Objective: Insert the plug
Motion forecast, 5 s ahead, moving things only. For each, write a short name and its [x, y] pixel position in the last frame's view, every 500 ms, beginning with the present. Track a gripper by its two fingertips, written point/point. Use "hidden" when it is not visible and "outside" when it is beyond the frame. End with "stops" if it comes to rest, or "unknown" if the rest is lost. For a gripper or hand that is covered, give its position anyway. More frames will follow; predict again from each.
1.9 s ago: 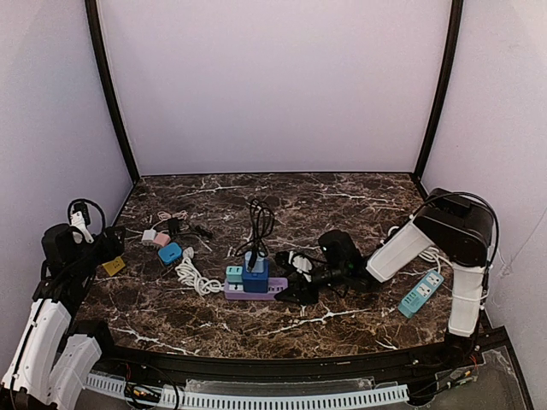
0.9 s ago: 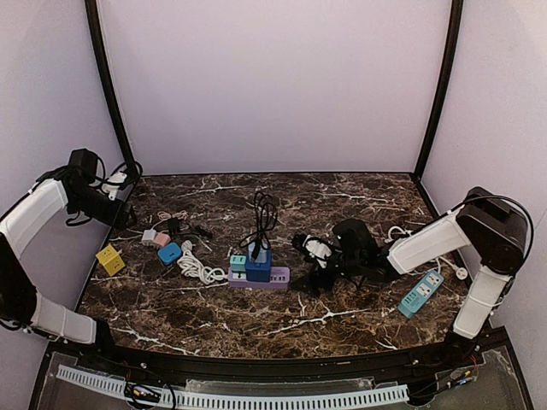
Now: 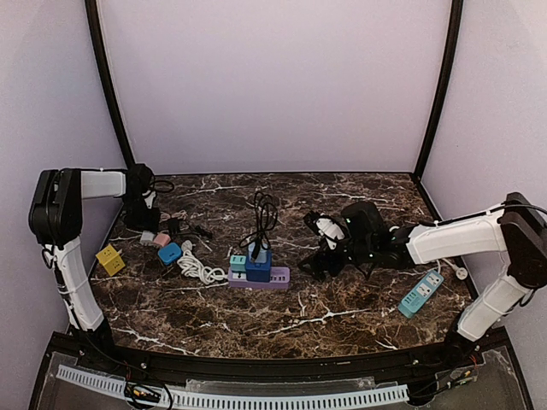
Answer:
white charger plug: [147, 237] [141, 242] hidden hidden [228, 191] [232, 196] [236, 200] [306, 196] [323, 249] [322, 261] [317, 265]
robot's left gripper: [140, 230]/[155, 232] [138, 239]/[150, 239] [129, 201]/[142, 203] [184, 161]/[187, 184] [235, 181]/[235, 202] [233, 177]/[235, 199] [237, 185]/[238, 207] [225, 200]/[227, 236] [230, 252]/[229, 274] [230, 268]/[233, 277] [222, 270]/[229, 282]
robot's right gripper: [299, 266]/[319, 245] [297, 270]/[318, 249] [305, 240]/[330, 220] [304, 140]/[325, 134] [232, 199]/[253, 182] [221, 200]/[241, 182] [218, 201]/[224, 195] [297, 199]/[303, 194] [318, 265]/[322, 258] [316, 268]/[319, 260] [310, 275]/[313, 267]

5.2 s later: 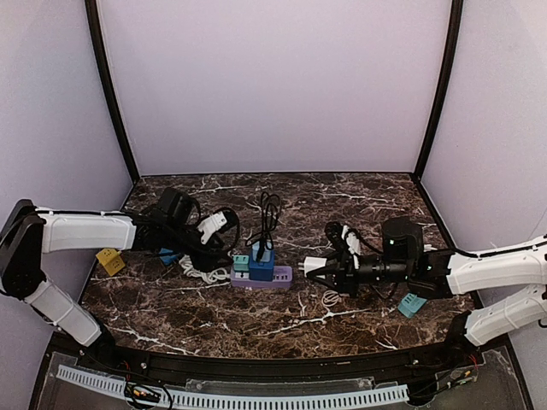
white charger plug: [315, 266] [314, 267] [309, 268] [295, 265] [287, 262] [285, 261] [284, 262] [284, 263] [283, 261] [278, 262] [273, 262]
purple power strip: [262, 277] [262, 277] [251, 268] [241, 265] [241, 266] [241, 265] stops
dark blue cube socket: [262, 266] [262, 266] [251, 258] [239, 255] [239, 255] [241, 255] stops
small teal adapter: [241, 262] [241, 262] [232, 261] [224, 265] [224, 266] [225, 265] [226, 264] [227, 266] [224, 272] [229, 272] [235, 272]
light blue charger with black cable: [262, 251] [262, 251] [248, 244] [236, 241] [236, 242] [238, 241] [241, 241] [241, 242] [235, 247] [237, 246] [238, 243]
robot's left gripper: [224, 247]/[232, 263] [243, 258]/[243, 271] [230, 257]/[234, 264] [218, 262]/[232, 269] [201, 225]/[210, 247] [231, 227]/[220, 250] [241, 229]/[229, 251] [249, 238]/[236, 259] [241, 244]/[234, 262] [241, 241]/[240, 258] [240, 241]/[242, 257]
robot's right gripper: [308, 274]/[311, 266] [306, 274]/[309, 266] [304, 276]/[306, 268] [289, 272]/[292, 264] [283, 271]/[285, 263] [282, 267]/[284, 259] [280, 271]/[282, 264] [280, 270]/[282, 262] [279, 270]/[281, 262] [268, 277]/[269, 270] [269, 269]/[270, 262]

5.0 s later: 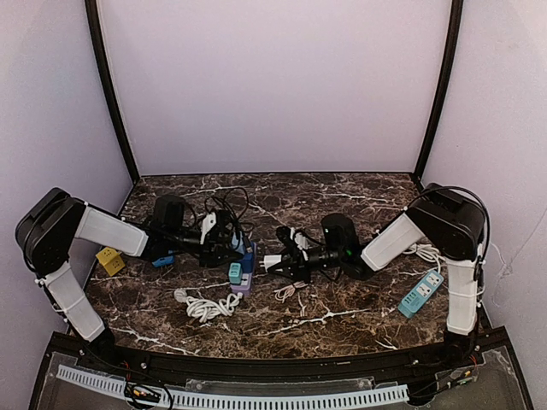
white charger plug: [273, 262] [274, 260] [277, 256] [275, 248] [271, 253] [268, 259] [268, 262] [268, 264] [267, 263] stops
robot's left gripper: [240, 241]/[242, 257] [237, 239]/[239, 263] [240, 235]/[239, 263] [235, 230]/[232, 256] [238, 232]/[234, 254] [238, 241]/[234, 261] stops
robot's right gripper: [269, 269]/[270, 262] [269, 269]/[270, 262] [271, 264]/[270, 257] [272, 256]/[272, 249] [266, 261]/[266, 254] [264, 266]/[265, 259] [262, 269]/[263, 262] [264, 271]/[265, 264] [263, 269]/[263, 262] stops

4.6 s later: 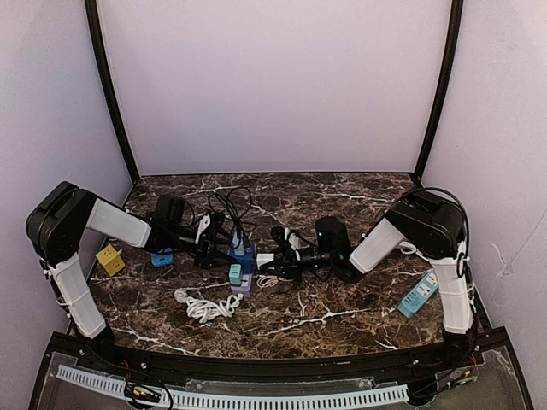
white charger plug: [265, 261] [265, 260] [266, 259] [264, 254] [262, 250] [264, 253] [269, 261] [276, 261] [287, 263] [298, 251] [278, 257]
purple power strip: [244, 269] [244, 269] [244, 269] [243, 266] [242, 262] [245, 267] [250, 278] [253, 283] [257, 286] stops
dark blue cube socket: [242, 259] [242, 258] [242, 258] [241, 254] [240, 249] [241, 254] [243, 263] [247, 269] [257, 275] stops
small teal adapter: [235, 274] [236, 274] [237, 273] [236, 269] [236, 265] [235, 270] [233, 282] [235, 286] [243, 288] stops
light blue charger with black cable: [241, 243] [241, 243] [241, 243] [240, 238] [239, 233] [236, 238] [232, 249] [237, 254] [255, 259] stops
robot's left gripper: [238, 244]/[236, 262] [238, 243]/[237, 260] [239, 243]/[238, 262] [235, 235]/[239, 252] [233, 232]/[237, 250] [236, 239]/[237, 258] [234, 246]/[234, 273] [231, 249]/[232, 276] [241, 256]/[241, 285] [227, 238]/[228, 267] [237, 240]/[231, 275]
robot's right gripper: [261, 267]/[262, 261] [261, 266]/[261, 259] [260, 265]/[260, 258] [257, 255]/[259, 249] [254, 253]/[255, 246] [259, 261]/[259, 255] [264, 275]/[264, 268] [273, 271]/[274, 263] [283, 272]/[285, 264] [294, 257]/[296, 248] [264, 262]/[264, 249]

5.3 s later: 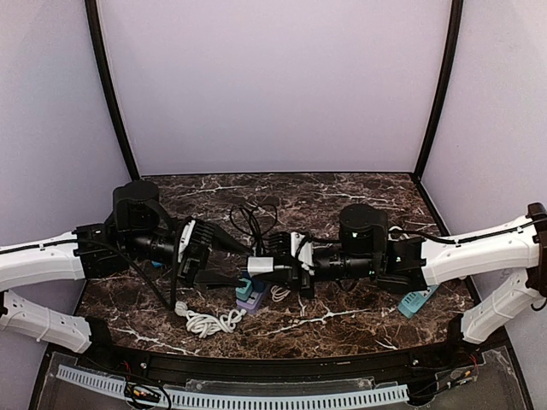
white charger plug: [260, 266] [259, 265] [260, 263] [258, 262] [258, 266] [258, 272] [261, 276] [291, 290] [288, 288] [280, 283] [279, 281]
robot's left gripper: [252, 252]/[245, 282] [256, 255]/[254, 272] [256, 254]/[254, 268] [254, 251]/[254, 265] [254, 260]/[253, 273] [253, 265]/[252, 279] [254, 263]/[252, 283] [228, 258]/[230, 281] [230, 264]/[236, 285] [236, 262]/[242, 274] [236, 255]/[242, 262]
robot's right gripper: [254, 276]/[254, 264] [252, 276]/[253, 263] [252, 274]/[255, 257] [259, 276]/[266, 249] [264, 279]/[267, 260] [259, 284]/[261, 267] [259, 282]/[261, 270] [296, 296]/[299, 288] [288, 290]/[291, 282] [280, 287]/[283, 279] [279, 284]/[283, 277]

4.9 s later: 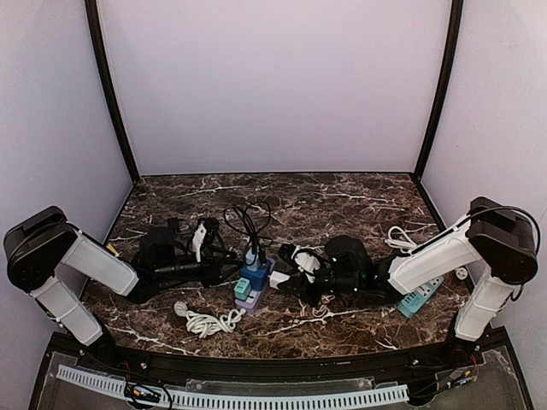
small teal adapter: [243, 289] [243, 289] [243, 289] [243, 289] [243, 289] [243, 287] [243, 286] [243, 283] [243, 280] stops

